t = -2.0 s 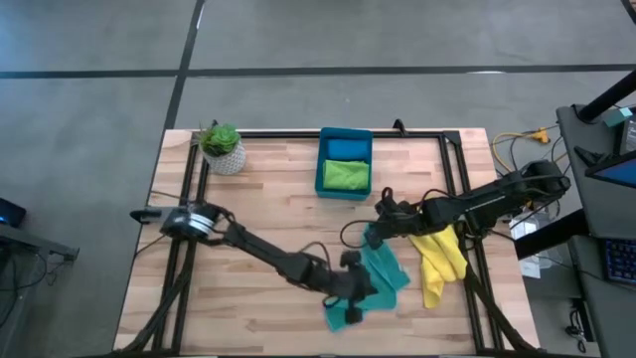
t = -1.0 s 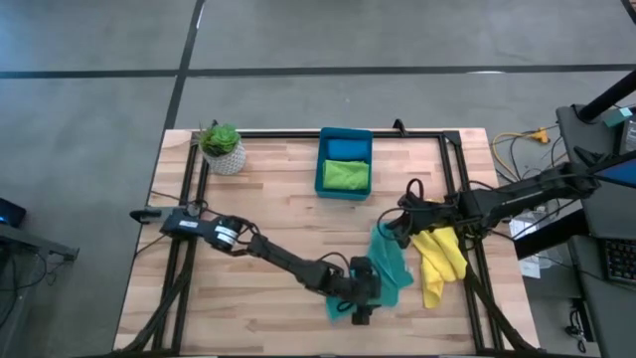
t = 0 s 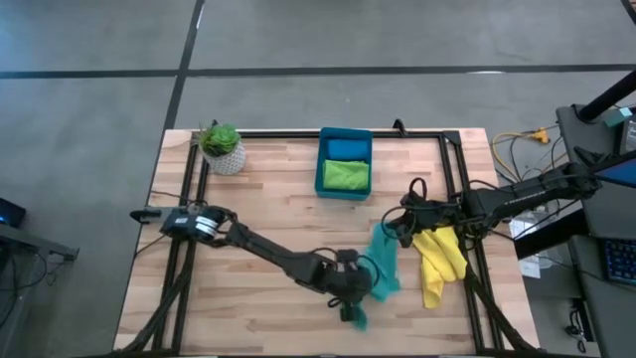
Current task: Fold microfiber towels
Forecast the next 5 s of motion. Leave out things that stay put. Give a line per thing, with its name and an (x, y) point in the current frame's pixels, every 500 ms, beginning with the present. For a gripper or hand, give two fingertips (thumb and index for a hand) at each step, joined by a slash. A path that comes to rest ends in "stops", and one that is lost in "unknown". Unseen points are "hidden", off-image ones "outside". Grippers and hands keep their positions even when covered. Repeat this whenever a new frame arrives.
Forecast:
passerby's hand: outside outside outside outside outside outside outside (279, 26)/(284, 30) (170, 81)/(176, 88) (63, 179)/(68, 191) (2, 278)/(3, 294)
robot's left gripper: (367, 286)/(368, 288) (347, 277)/(348, 279) (355, 280)/(356, 283) (357, 271)/(362, 284) (376, 283)/(373, 304) (373, 290)/(370, 309) (369, 292)/(368, 304) (363, 298)/(363, 298) (367, 286)/(367, 286) (360, 290)/(360, 305) (355, 288)/(357, 299)

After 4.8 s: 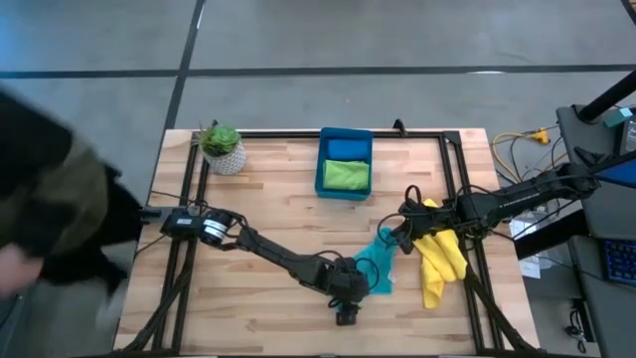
teal microfiber towel: (367, 268) (362, 272) (357, 275) (351, 276) (343, 273) (335, 269) (335, 257) stops
robot's left gripper: (358, 288)/(359, 306) (356, 292)/(356, 293) (333, 251)/(333, 251) (294, 292)/(294, 292) (288, 287)/(288, 287) (287, 227)/(287, 227) (284, 204)/(289, 210) (311, 237)/(315, 244) (336, 252)/(335, 258) (334, 249)/(325, 254) (289, 288)/(287, 301)
robot's right gripper: (390, 233)/(390, 233) (391, 233)/(391, 233) (389, 236)/(389, 236) (396, 283)/(396, 283) (377, 316)/(377, 316) (371, 251)/(371, 251) (367, 227)/(372, 223) (358, 233)/(361, 228) (343, 237)/(341, 232) (355, 269)/(352, 264) (383, 296)/(382, 289)

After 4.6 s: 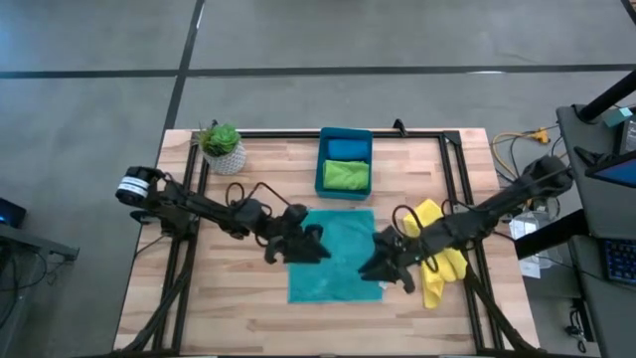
robot's left gripper: (330, 256)/(321, 261) (289, 288)/(286, 302) (299, 292)/(298, 305) (296, 299)/(296, 301) (297, 302)/(297, 302) (298, 305)/(298, 305) (297, 272)/(297, 272) (295, 265)/(295, 265) (294, 258)/(294, 258) (288, 249)/(288, 251) (281, 233)/(287, 241)
robot's right gripper: (360, 277)/(358, 272) (383, 291)/(382, 284) (383, 286)/(382, 280) (380, 298)/(377, 290) (380, 302)/(378, 296) (389, 307)/(389, 307) (373, 267)/(373, 267) (368, 249)/(368, 249) (371, 242)/(371, 242) (369, 233)/(369, 233) (365, 235)/(366, 226)

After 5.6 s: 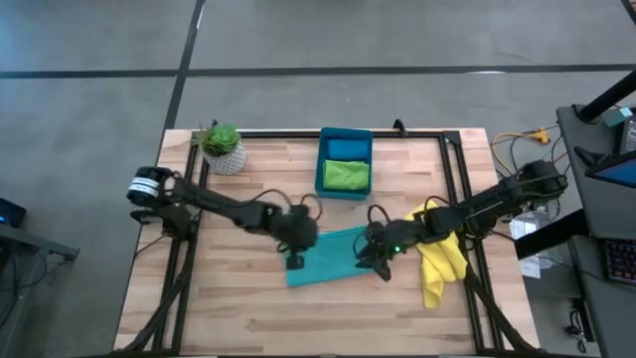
teal microfiber towel: (330, 257) (329, 257) (323, 248) (317, 240) (320, 247) (325, 257) (328, 263) (328, 263) (327, 263) stops
robot's left gripper: (313, 245)/(313, 245) (355, 250)/(355, 250) (333, 213)/(333, 213) (304, 238)/(304, 238) (316, 281)/(316, 281) (317, 281)/(317, 281) (304, 307)/(303, 308) (310, 299)/(304, 308) (308, 301)/(302, 309) (300, 306)/(300, 306) (300, 305)/(300, 305)
robot's right gripper: (355, 265)/(356, 258) (365, 263)/(366, 261) (366, 262)/(366, 261) (364, 256)/(365, 255) (364, 264)/(364, 263) (362, 297)/(361, 293) (351, 307)/(346, 295) (354, 308)/(347, 297) (355, 307)/(349, 298) (352, 311)/(346, 303) (350, 310)/(344, 302)

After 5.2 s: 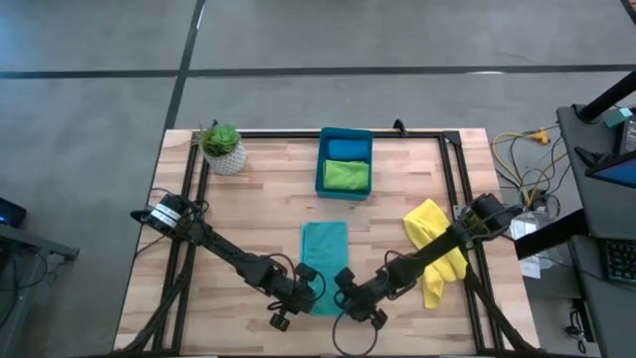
teal microfiber towel: (325, 268) (328, 269) (333, 271) (334, 271) (335, 266) (336, 263) (336, 260) (336, 257) (336, 254) (332, 248) (332, 248)
robot's left gripper: (301, 305)/(301, 305) (306, 305)/(306, 305) (308, 301)/(308, 301) (308, 302)/(308, 303) (311, 287)/(311, 287) (316, 271)/(316, 271) (317, 260)/(317, 260) (319, 246)/(319, 246) (318, 239)/(318, 239) (311, 227)/(312, 231) (311, 213)/(314, 222)
robot's right gripper: (348, 311)/(343, 304) (349, 304)/(349, 304) (353, 311)/(353, 311) (355, 310)/(355, 310) (353, 297)/(353, 297) (355, 282)/(355, 282) (356, 265)/(356, 265) (357, 254)/(357, 254) (355, 244)/(355, 244) (358, 234)/(359, 230) (351, 257)/(350, 246)

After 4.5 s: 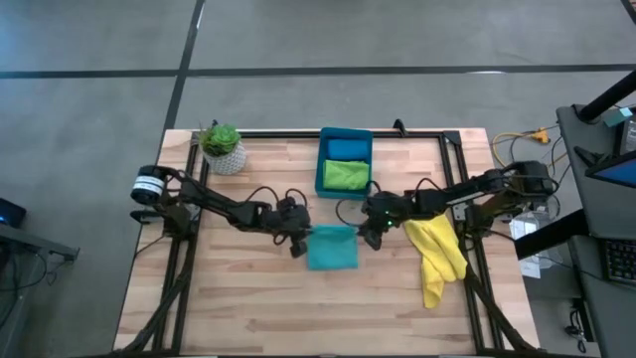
teal microfiber towel: (332, 248) (332, 248) (332, 248) (333, 249) (334, 249) (335, 249) (336, 249) (329, 245) (313, 237) (311, 242) (313, 247)
robot's left gripper: (311, 227)/(312, 231) (311, 213)/(314, 222) (309, 218)/(313, 227) (321, 222)/(323, 229) (327, 243)/(328, 244) (326, 243)/(326, 243) (327, 243)/(327, 243) (327, 219)/(327, 219) (307, 212)/(305, 219) (312, 217)/(307, 236) (313, 236)/(308, 250)
robot's right gripper: (358, 234)/(359, 230) (351, 257)/(350, 246) (345, 267)/(342, 252) (347, 268)/(344, 252) (348, 270)/(344, 255) (360, 276)/(356, 262) (355, 267)/(354, 265) (344, 265)/(344, 265) (327, 240)/(327, 240) (323, 234)/(323, 234) (326, 234)/(326, 234)

